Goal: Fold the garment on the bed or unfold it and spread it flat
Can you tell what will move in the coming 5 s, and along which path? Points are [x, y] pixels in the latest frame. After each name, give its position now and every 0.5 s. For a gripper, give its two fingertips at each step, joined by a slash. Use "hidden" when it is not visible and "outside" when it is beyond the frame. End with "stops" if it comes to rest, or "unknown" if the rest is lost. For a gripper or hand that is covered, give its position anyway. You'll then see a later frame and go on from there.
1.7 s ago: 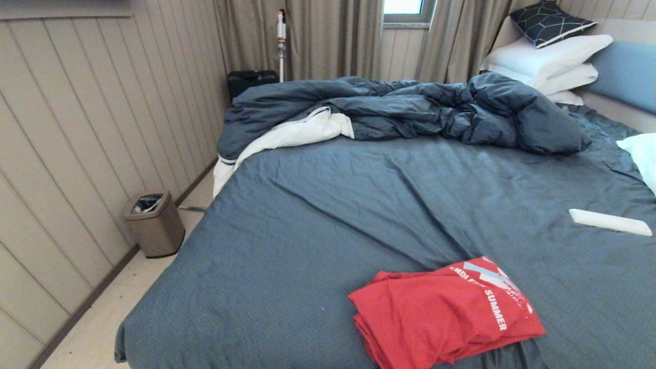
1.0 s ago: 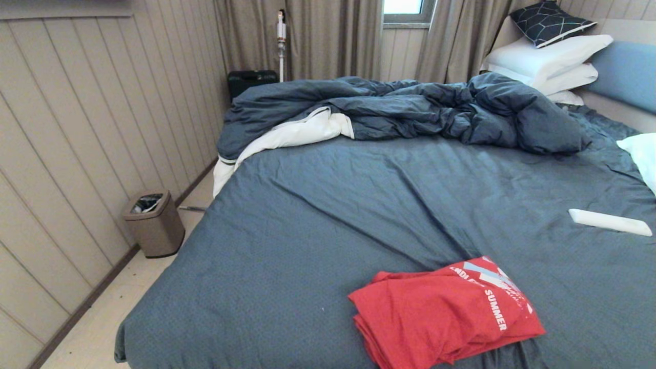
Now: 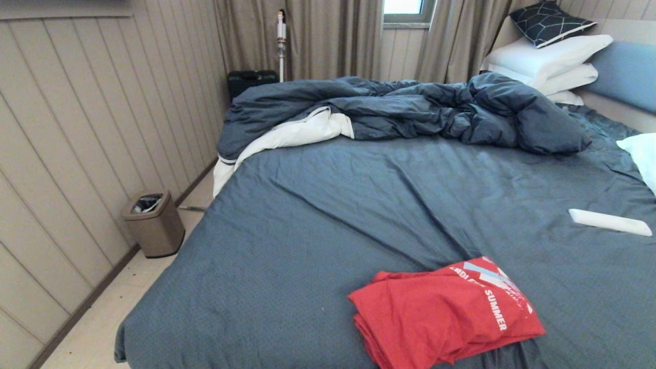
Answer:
red T-shirt: [445, 312] [445, 312] [445, 312] [445, 312] [445, 312] [445, 312] [445, 312] [446, 312] [449, 312] [454, 311] [465, 304]
robot's right gripper: outside [596, 253]/[598, 253] [509, 232]/[511, 232] [449, 295]/[451, 294] [414, 310]/[435, 292] [388, 340]/[422, 305] [373, 342]/[411, 303] [380, 331]/[401, 309] [396, 317]/[398, 315] [433, 278]/[435, 276] [500, 242]/[503, 241]

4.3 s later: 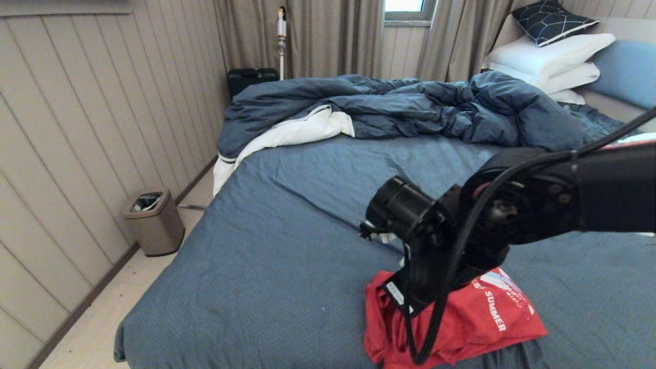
red T-shirt: [450, 313] [461, 306] [472, 300] [484, 296] [492, 298] stops
robot's left gripper: outside outside outside outside outside outside outside outside outside [171, 353]/[172, 354] [309, 342]/[310, 342]
robot's right gripper: [412, 295]/[414, 293] [480, 250]/[482, 249] [543, 235]/[546, 235] [586, 236]/[588, 237] [616, 243]/[619, 243] [604, 251]/[635, 253] [607, 240]/[628, 244] [608, 280]/[609, 281] [590, 297]/[592, 297] [582, 286]/[583, 286] [578, 289]/[579, 290]

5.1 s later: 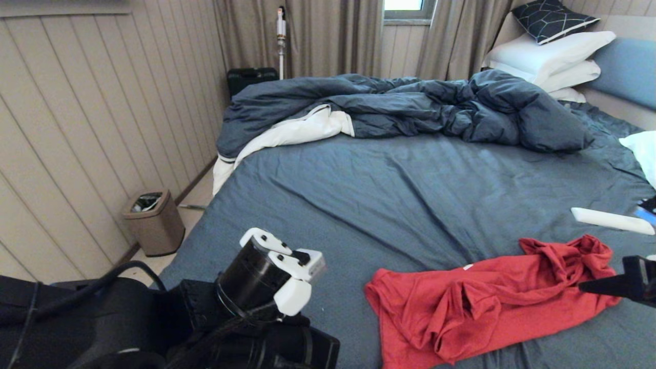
red T-shirt: [489, 301] [489, 301] [489, 301] [489, 301] [489, 301] [479, 301] [431, 301] [388, 302] [373, 306] [357, 310] [354, 311]
robot's left gripper: [327, 353]/[328, 353] [347, 352]/[372, 362] [356, 329]/[404, 350] [362, 326]/[415, 352] [364, 330]/[406, 351] [381, 333]/[383, 334] [318, 307]/[321, 308] [216, 310]/[218, 310] [188, 318]/[194, 318] [165, 310]/[204, 310] [146, 310]/[186, 311]
robot's right gripper: [580, 292]/[582, 293] [583, 295]/[585, 296] [584, 302]/[586, 302] [584, 304]/[585, 304] [582, 305]/[584, 305] [585, 301]/[586, 302] [586, 300]/[588, 301] [583, 303]/[585, 304] [583, 305]/[585, 305] [583, 305]/[584, 306] [578, 306]/[579, 307]

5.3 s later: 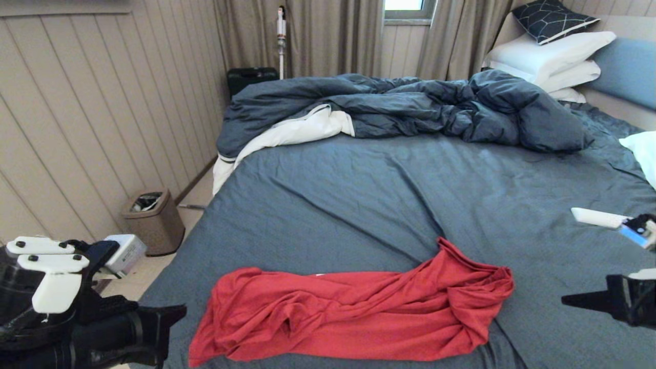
red T-shirt: [354, 311] [354, 311] [354, 311] [354, 311] [354, 311] [352, 308] [346, 300] [342, 291] stops
robot's left gripper: [175, 317]/[182, 317] [241, 318]/[242, 319] [266, 302]/[283, 311] [266, 310]/[304, 336] [275, 312]/[303, 330] [287, 294]/[288, 295] [277, 227]/[278, 227] [287, 198]/[288, 198] [287, 201]/[287, 202] [276, 193]/[293, 200] [255, 179]/[288, 190]
robot's right gripper: [561, 304]/[563, 305] [506, 267]/[507, 267] [487, 251]/[488, 251] stops

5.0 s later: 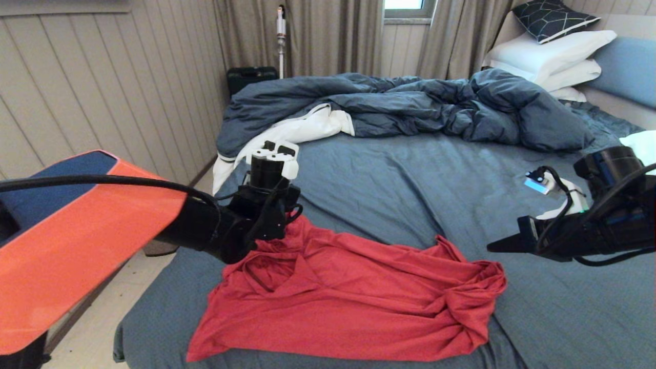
robot's left gripper: [255, 179]/[288, 190] [261, 225]/[263, 225] [265, 268]/[275, 268] [248, 263]/[283, 265] [240, 260]/[281, 263] [243, 266]/[278, 272] [259, 269]/[260, 269] [248, 281]/[249, 281] [252, 270]/[261, 272] [234, 261]/[268, 268] [231, 261]/[276, 273]

